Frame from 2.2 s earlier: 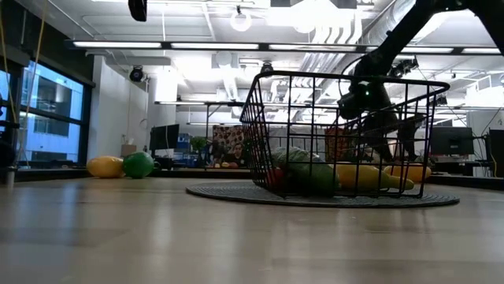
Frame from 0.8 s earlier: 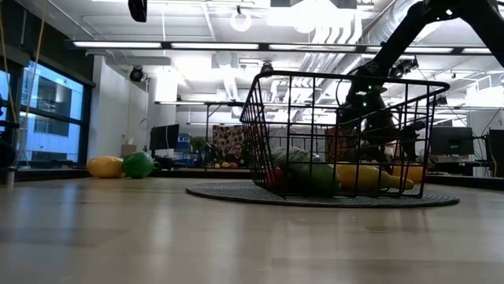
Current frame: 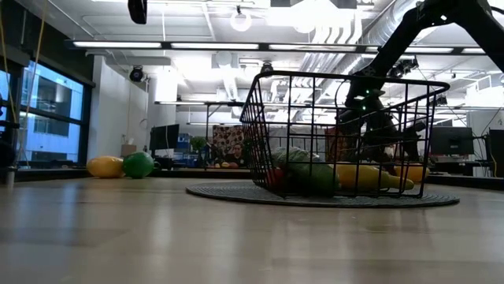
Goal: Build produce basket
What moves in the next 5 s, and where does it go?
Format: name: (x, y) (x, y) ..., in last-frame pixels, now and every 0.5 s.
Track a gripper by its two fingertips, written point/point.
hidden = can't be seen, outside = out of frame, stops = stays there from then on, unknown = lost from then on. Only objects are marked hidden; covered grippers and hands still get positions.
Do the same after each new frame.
orange bread-shaped produce: (407, 173) (407, 173) (409, 173) (396, 146) (364, 97) (331, 29) (317, 1) (315, 2) (313, 63) (318, 134) (321, 148)
robot's right gripper: (397, 174)/(417, 163) (398, 173)/(417, 163) (400, 172)/(417, 163) (388, 154)/(405, 148) (352, 83)/(367, 90) outside/(328, 8) outside outside (308, 42)/(312, 60) (304, 132)/(326, 140) (304, 144)/(329, 149)

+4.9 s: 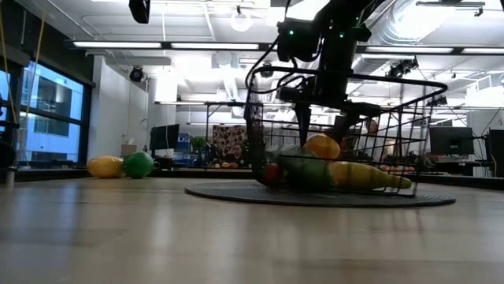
robot's right gripper: (304, 144)/(329, 149) (304, 145)/(329, 150) (296, 141)/(328, 147) (299, 107)/(327, 110) (321, 54)/(343, 74) (309, 21)/(323, 43) outside/(308, 19) outside/(308, 12) outside outside outside

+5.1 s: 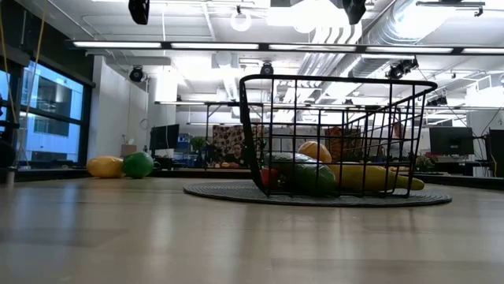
green lime: (138, 165) (138, 165) (138, 165) (138, 165) (138, 165) (139, 165) (140, 165) (142, 165) (144, 165) (162, 130) (203, 42)
robot's left gripper: outside outside (183, 4)/outside (170, 79)/(187, 76) (139, 139)/(161, 141) (135, 152)/(157, 155) (133, 155)/(156, 159) (137, 160)/(159, 164) (138, 161)/(160, 164) (148, 152)/(168, 153) (198, 45)/(208, 29)

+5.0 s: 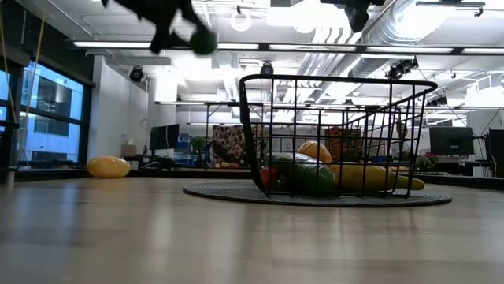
green lime: (203, 42) (204, 1) hidden hidden hidden (263, 52) (267, 75) (273, 112) (274, 129) (275, 140) (275, 152)
robot's left gripper: (198, 45)/(208, 29) outside outside outside outside (241, 20)/outside (278, 87)/(294, 77) (272, 113)/(282, 112) (272, 129)/(280, 130) (272, 122)/(281, 123) (261, 46)/(275, 30)

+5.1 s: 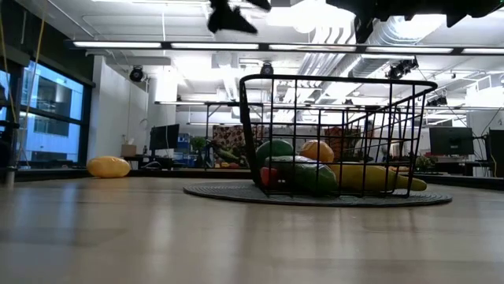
robot's left gripper: (257, 30)/(270, 9) (206, 13)/outside (195, 7)/outside (195, 9)/outside (195, 10)/outside (182, 53)/(197, 31) (128, 111)/(151, 114) (120, 134)/(142, 142) (116, 142)/(139, 153) (115, 142)/(143, 150) (109, 143)/(112, 144)
robot's right gripper: outside outside (328, 5)/(328, 5) (329, 9)/(329, 9) (328, 9)/(328, 9) (329, 9)/(329, 9) (329, 12)/(329, 12) (329, 20)/(329, 20) (329, 21)/(329, 21) (334, 40)/(334, 40) (335, 42)/(335, 42)

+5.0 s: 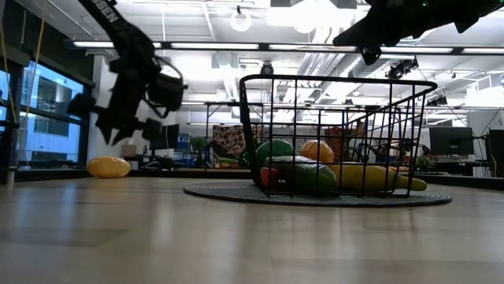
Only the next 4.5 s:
yellow potato: (109, 166) (109, 166) (109, 166) (111, 166) (123, 166) (140, 167) (128, 167) (115, 167) (109, 167) (106, 167)
robot's left gripper: (109, 143)/(112, 144) (112, 143)/(112, 143) (109, 145)/(109, 145) (114, 155)/(114, 155) (131, 153)/(131, 153) (156, 137)/(156, 137) (151, 134)/(151, 134) (129, 124)/(140, 126) (116, 114)/(138, 116) (99, 141)/(126, 142)
robot's right gripper: (335, 42)/(335, 42) (335, 42)/(335, 42) (332, 33)/(332, 33) stops

